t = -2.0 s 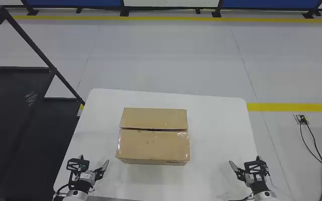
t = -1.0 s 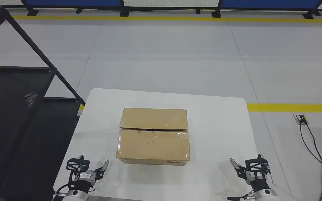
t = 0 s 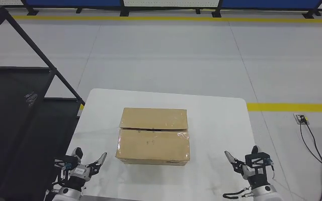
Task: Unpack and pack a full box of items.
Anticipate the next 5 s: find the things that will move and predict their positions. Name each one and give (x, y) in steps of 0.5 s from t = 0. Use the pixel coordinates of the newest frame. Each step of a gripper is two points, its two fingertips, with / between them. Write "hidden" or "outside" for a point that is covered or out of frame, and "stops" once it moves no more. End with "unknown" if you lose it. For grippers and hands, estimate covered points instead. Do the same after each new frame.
cardboard box: (153, 136) (153, 136) (153, 136) (153, 136) (153, 136) (152, 137) (152, 145) (152, 149) stops
robot's left gripper: (76, 149)/(108, 154) (76, 136)/(101, 136) (82, 136)/(102, 135) (87, 131)/(98, 127) (89, 132)/(98, 128) (92, 129)/(98, 127) (107, 136)/(111, 141) (124, 156)/(128, 171) (126, 168)/(129, 184) (126, 168)/(130, 184) (127, 168)/(135, 183)
robot's right gripper: (224, 153)/(256, 147) (197, 147)/(220, 138) (192, 140)/(209, 135) (184, 138)/(197, 133) (183, 134)/(188, 131) (192, 146)/(186, 138) (189, 169)/(183, 155) (180, 179)/(179, 166) (184, 140)/(176, 144) (183, 135)/(176, 142) (180, 118)/(177, 134)

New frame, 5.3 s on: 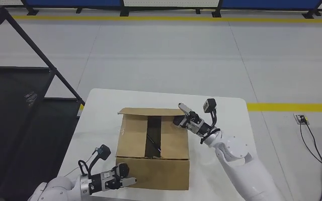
cardboard box: (153, 149) (153, 142) (153, 139) (153, 140) (153, 143) (153, 141) (152, 140) (152, 140) (152, 140) (152, 140) (148, 140)
robot's left gripper: (127, 166)/(136, 181) (128, 167)/(137, 182) (128, 167)/(138, 182) (130, 168)/(140, 184) (130, 167)/(140, 183) (119, 155)/(127, 167) (105, 151)/(115, 160) (107, 153)/(121, 162) (109, 152)/(128, 161) (105, 147)/(126, 150) (90, 149)/(110, 149)
robot's right gripper: (180, 103)/(175, 118) (171, 86)/(174, 101) (174, 84)/(176, 100) (174, 78)/(179, 94) (173, 84)/(180, 101) (158, 89)/(164, 103) (139, 113)/(152, 123) (135, 111)/(144, 125) (130, 101)/(134, 120) (123, 104)/(126, 123) (131, 102)/(132, 120)

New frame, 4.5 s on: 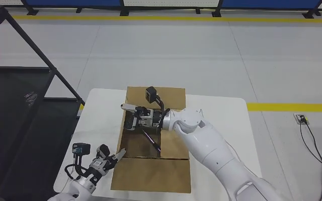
cardboard box: (152, 140) (148, 140) (146, 140) stops
robot's left gripper: (105, 147)/(126, 150) (90, 149)/(110, 149) (77, 152)/(96, 147) (80, 156)/(100, 149) (76, 150)/(96, 144) (67, 136)/(86, 135) (116, 132)/(132, 140) (128, 134)/(144, 142) (151, 143)/(166, 140) (161, 138)/(175, 135) (173, 132)/(185, 133)
robot's right gripper: (123, 104)/(126, 123) (131, 102)/(132, 120) (154, 100)/(145, 114) (161, 104)/(150, 116) (165, 105)/(153, 116) (172, 110)/(160, 117) (200, 121)/(190, 120) (201, 121)/(191, 121) (214, 136)/(203, 127) (233, 136)/(218, 127) (233, 135)/(218, 126)

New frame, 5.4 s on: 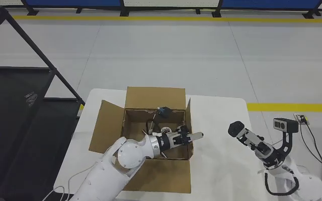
cardboard box: (146, 139) (152, 139) stops
round metal part: (166, 133) (166, 133) hidden (166, 133) (166, 133) (166, 133) (166, 133) (166, 133) (163, 132) (168, 126) (201, 122)
robot's left gripper: (187, 130)/(203, 134) (196, 136)/(216, 138) (198, 136)/(217, 137) (186, 118)/(201, 117) (107, 119)/(105, 116) (82, 132)/(70, 130) (74, 132)/(55, 127) (71, 135)/(49, 131) stops
robot's right gripper: (249, 133)/(231, 124) (281, 136)/(256, 126) (280, 132)/(256, 123) (250, 122)/(242, 113) (179, 125)/(195, 112) (163, 127)/(182, 115) (150, 140)/(171, 120) (153, 140)/(174, 123) (158, 135)/(167, 128) (154, 131)/(163, 124) (201, 119)/(214, 117)

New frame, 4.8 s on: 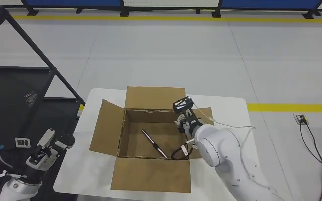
round metal part: (183, 121) (228, 125) (234, 130) (232, 135) (231, 136) hidden (231, 136) stops
robot's right gripper: (176, 122)/(188, 116) (220, 123)/(233, 124) (227, 128)/(239, 130) (226, 134)/(238, 136) (222, 126)/(249, 131) (179, 120)/(209, 107) (144, 143)/(165, 122) (148, 149)/(162, 136) (152, 148)/(161, 140) (154, 147)/(158, 144) (150, 141)/(151, 141)

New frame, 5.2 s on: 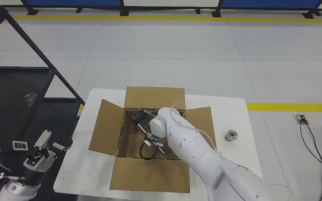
cardboard box: (152, 138) (152, 138) (152, 138) (152, 138) (152, 138) (152, 138) (152, 138) (152, 138) (151, 138) (148, 139) (145, 140)
metal rod with black sleeve: (151, 139) (152, 129) (197, 130) (221, 142) (222, 151) stops
robot's right gripper: (148, 138)/(149, 137) (149, 127)/(150, 126) (200, 125)/(201, 125) (221, 144)/(222, 144) (220, 152)/(220, 152) (219, 150)/(220, 150) (214, 148)/(224, 148) (217, 127)/(234, 129) (194, 132)/(215, 129) (183, 141)/(205, 137) (208, 138)/(234, 140)

